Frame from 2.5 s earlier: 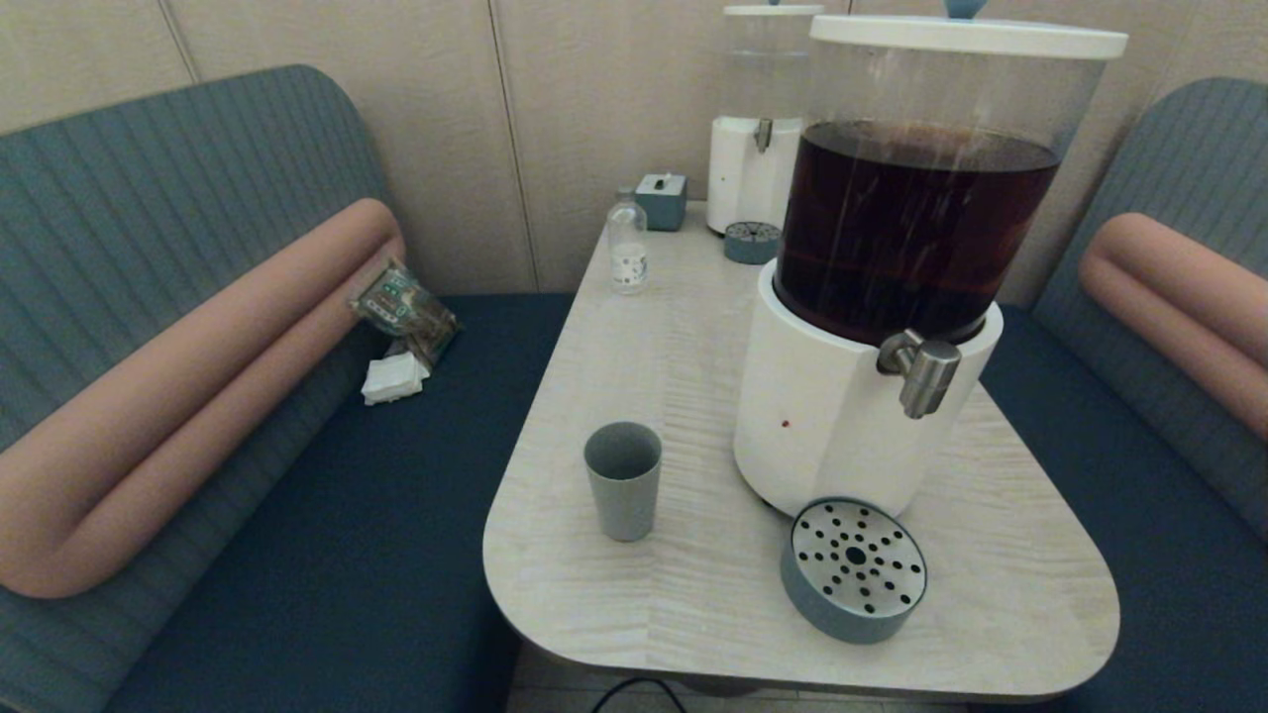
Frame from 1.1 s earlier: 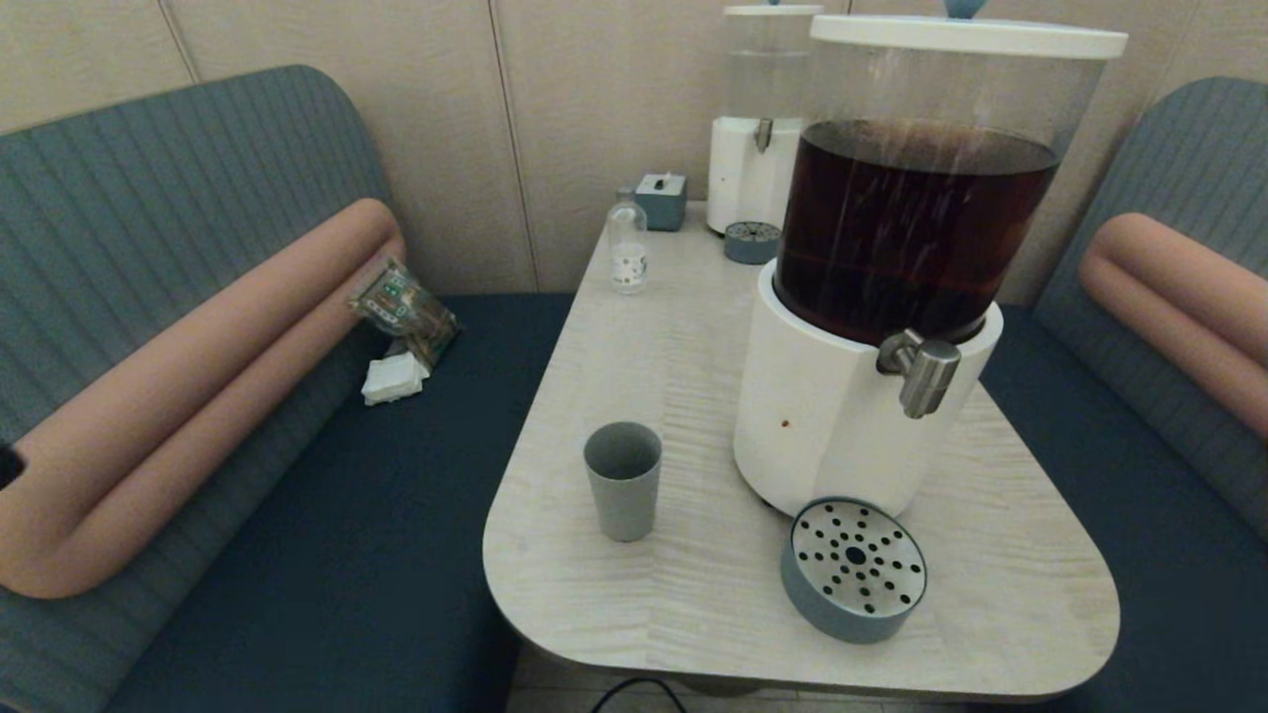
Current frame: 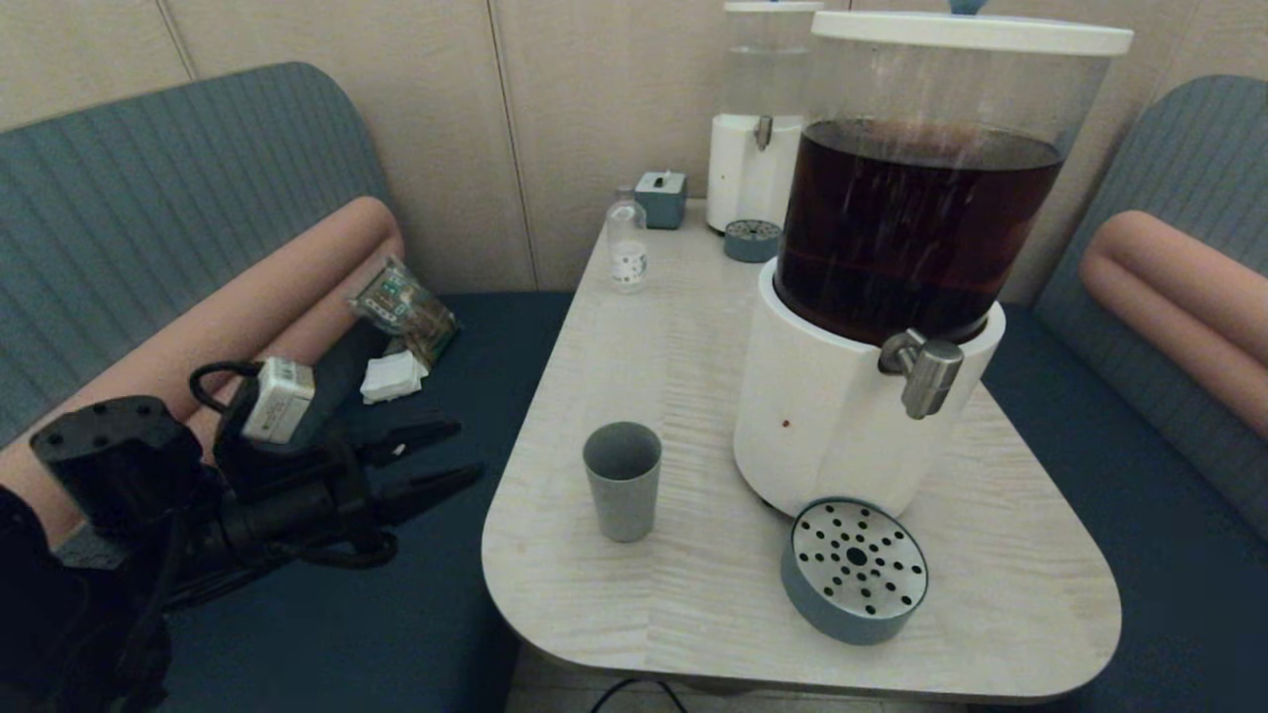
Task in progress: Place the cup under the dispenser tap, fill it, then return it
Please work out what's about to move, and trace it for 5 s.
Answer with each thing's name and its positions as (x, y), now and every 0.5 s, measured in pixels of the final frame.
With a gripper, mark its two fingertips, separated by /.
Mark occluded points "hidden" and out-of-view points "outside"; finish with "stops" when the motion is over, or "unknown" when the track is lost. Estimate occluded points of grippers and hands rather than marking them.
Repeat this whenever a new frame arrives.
grey cup: (624, 481) (624, 481) (624, 481) (626, 476) (632, 458) (635, 437) (635, 422) (632, 417) (622, 412) (704, 491) (778, 506)
robot's left gripper: (452, 424)/(475, 461) (481, 453)/(502, 503) (530, 455)/(548, 512) (582, 446)/(606, 506) (598, 434)/(630, 488) (600, 412)/(641, 457) (608, 409)/(653, 452) (616, 417)/(643, 442) (607, 416)/(634, 442) (672, 485)/(700, 541) (742, 502)/(773, 566)

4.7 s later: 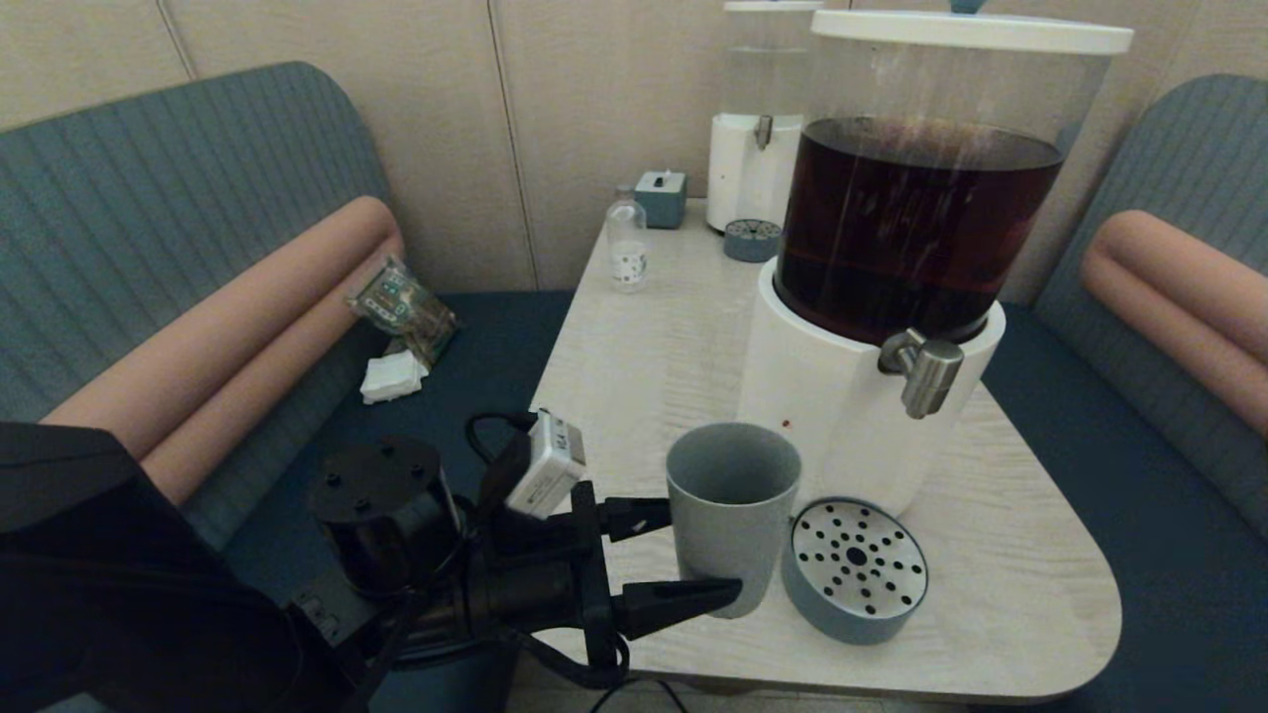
grey cup: (731, 517) (800, 502) (851, 517) (860, 501) (866, 500) (870, 499) (878, 503) (888, 509) stops
robot's left gripper: (702, 508)/(731, 574) (768, 491)/(800, 552) (816, 508)/(850, 565) (826, 491)/(861, 541) (826, 496)/(861, 543) (828, 498)/(862, 544) (828, 500)/(871, 561) (818, 500)/(873, 576) (790, 491)/(851, 575) (746, 512)/(799, 589) (640, 419)/(641, 421)

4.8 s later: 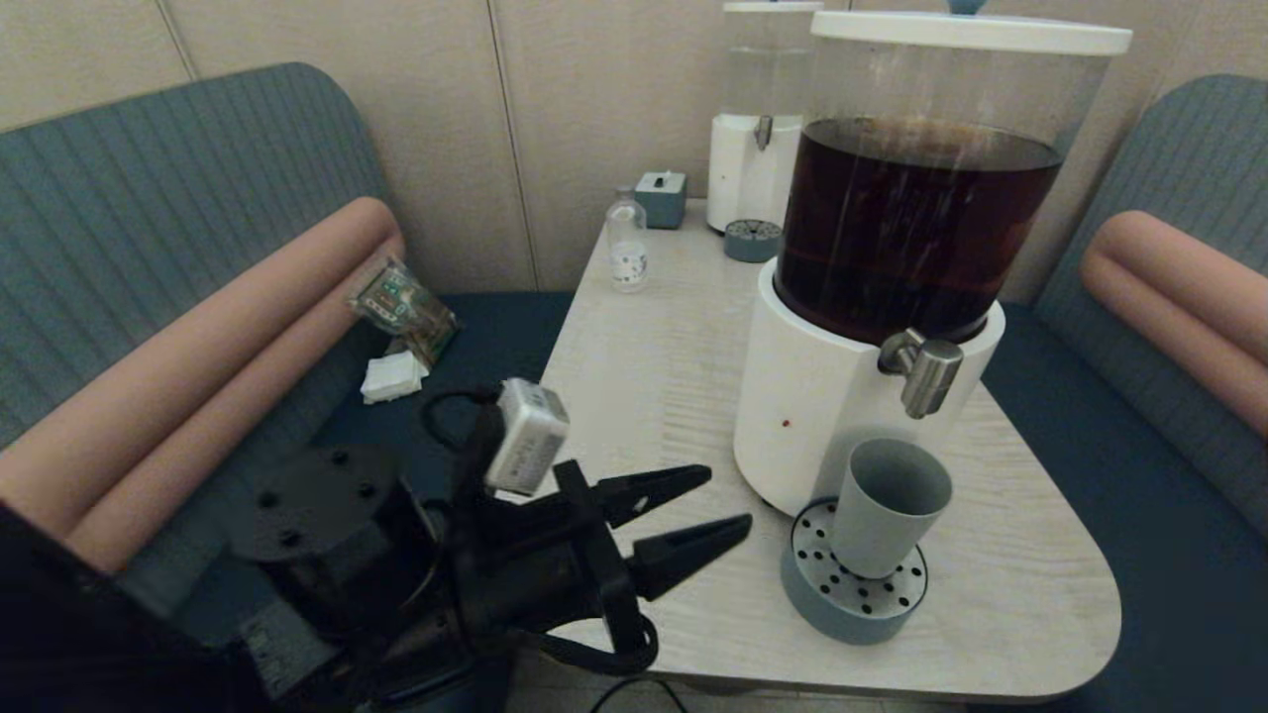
robot's left gripper: (704, 474)/(736, 511) (366, 288)/(367, 288) outside outside outside outside stops
robot's right gripper: outside outside outside outside outside outside outside outside/(936, 527) outside outside (1054, 333)/(1055, 333)

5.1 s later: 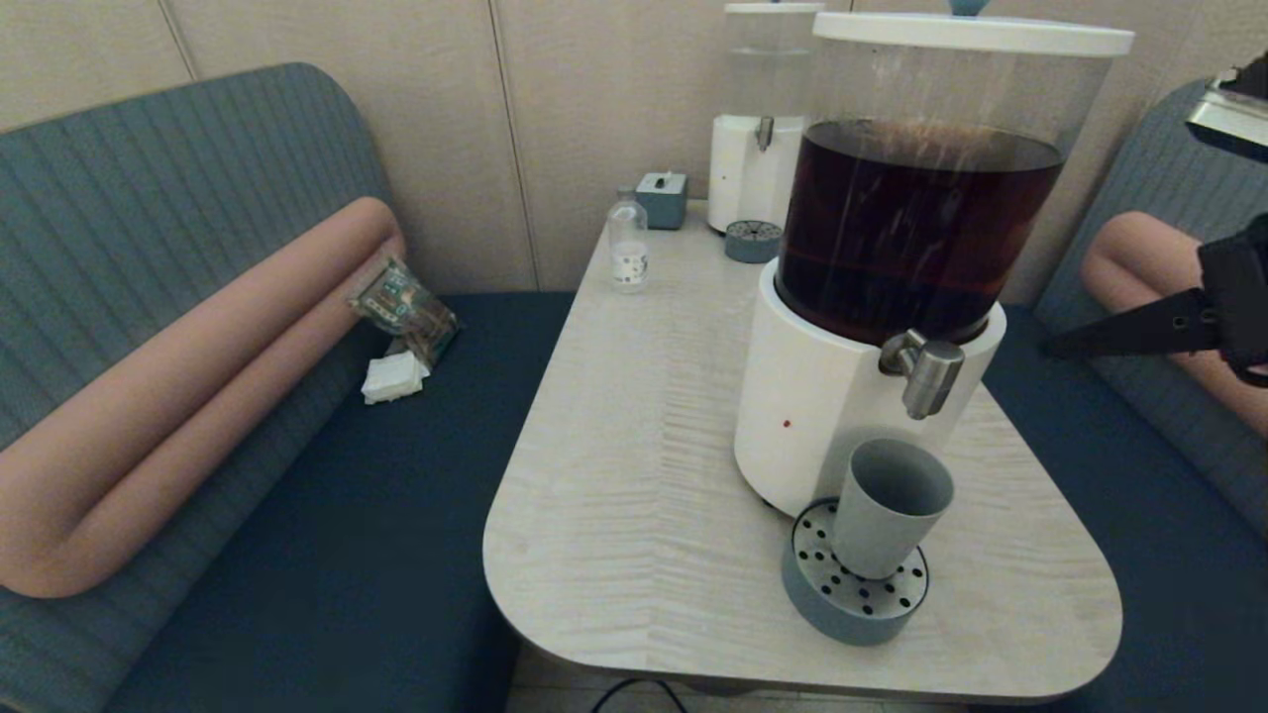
robot's right gripper: (1037, 332)/(1039, 332) (996, 329)/(998, 329) (985, 329)/(987, 328) (960, 333)/(962, 332) (945, 340)/(946, 339) (939, 335)/(941, 334) (932, 318)/(934, 317) (916, 317)/(918, 316) (901, 313)/(903, 312) (895, 318)/(897, 317) (888, 322)/(890, 321)

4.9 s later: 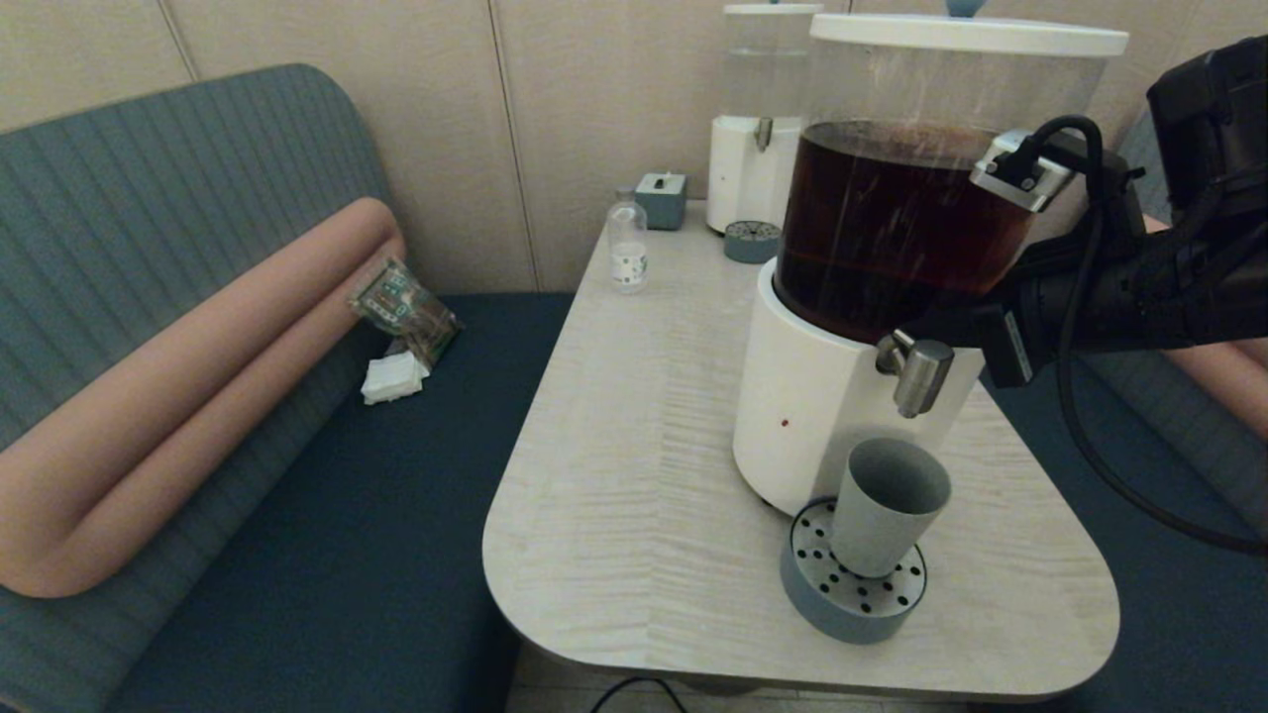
robot's right gripper: (892, 320)/(893, 319) (877, 320)/(879, 319) (873, 313)/(874, 312) (876, 311)/(878, 309) (880, 314)/(881, 313) (881, 317)/(882, 315) (882, 317)/(884, 315) (888, 307)/(890, 305) (910, 306)/(911, 304) (947, 299)/(948, 298) (1044, 308)/(1046, 307)

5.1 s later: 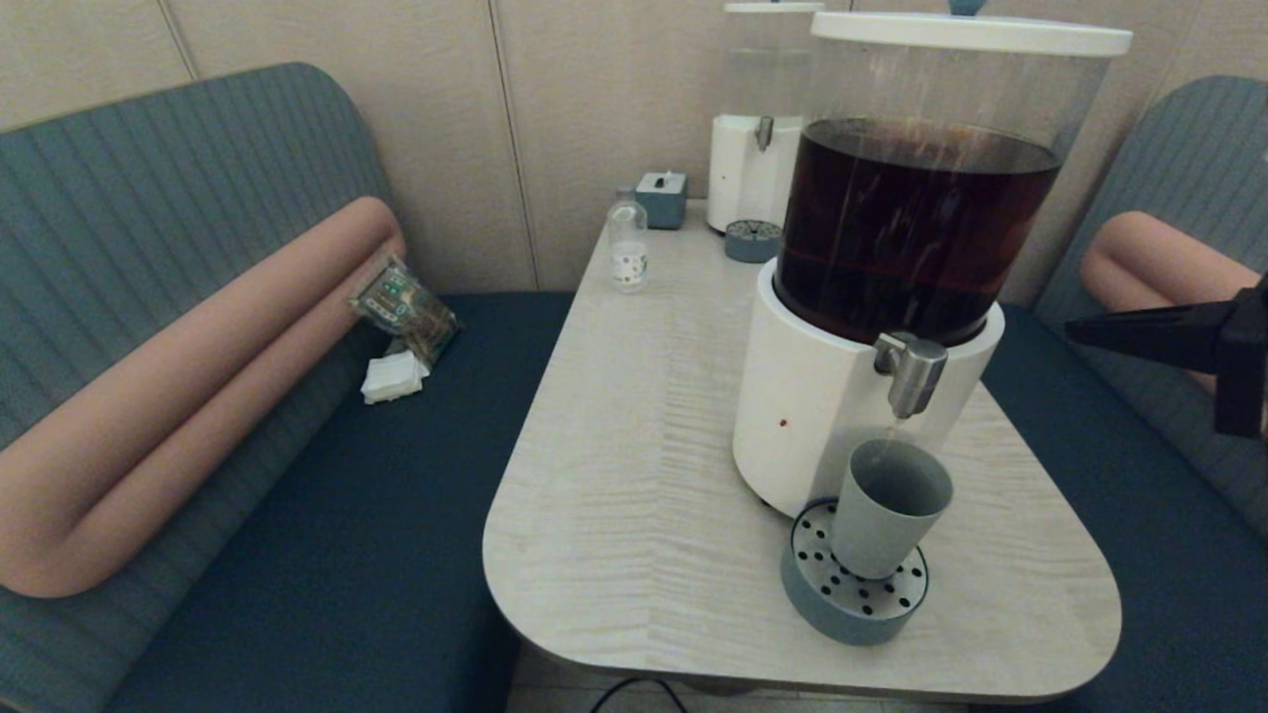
robot's right gripper: (1066, 311)/(1068, 309) outside outside outside outside outside outside stops

